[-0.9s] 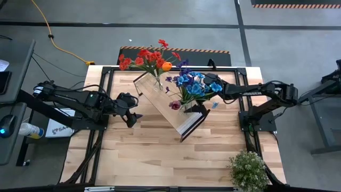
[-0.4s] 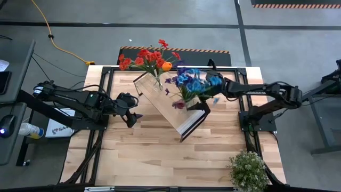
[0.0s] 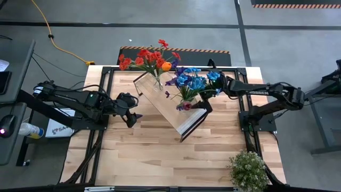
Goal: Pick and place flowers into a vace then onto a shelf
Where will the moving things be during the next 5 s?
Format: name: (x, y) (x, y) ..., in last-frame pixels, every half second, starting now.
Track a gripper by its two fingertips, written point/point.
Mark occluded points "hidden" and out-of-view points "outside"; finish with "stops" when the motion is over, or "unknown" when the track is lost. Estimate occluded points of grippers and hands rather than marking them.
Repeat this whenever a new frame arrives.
robot's left gripper: (137, 105)/(142, 116) (137, 105)/(142, 116) (136, 105)/(142, 116) (136, 105)/(142, 116) (134, 104)/(139, 114) (126, 95)/(130, 105) (119, 89)/(123, 100) (122, 95)/(123, 106) (127, 99)/(127, 110) (129, 100)/(129, 111) (130, 103)/(128, 115)
robot's right gripper: (189, 108)/(185, 99) (191, 109)/(188, 101) (195, 104)/(193, 96) (203, 98)/(202, 90) (215, 90)/(217, 82) (231, 84)/(236, 76) (242, 92)/(246, 84) (240, 96)/(243, 87) (228, 97)/(228, 88) (223, 101)/(222, 93) (224, 109)/(220, 100)

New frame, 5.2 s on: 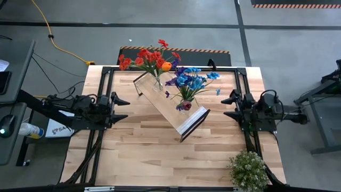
robot's right gripper: (224, 112)/(220, 102) (221, 113)/(218, 103) (220, 113)/(218, 104) (219, 115)/(216, 105) (216, 118)/(214, 109) (217, 121)/(214, 112) stops

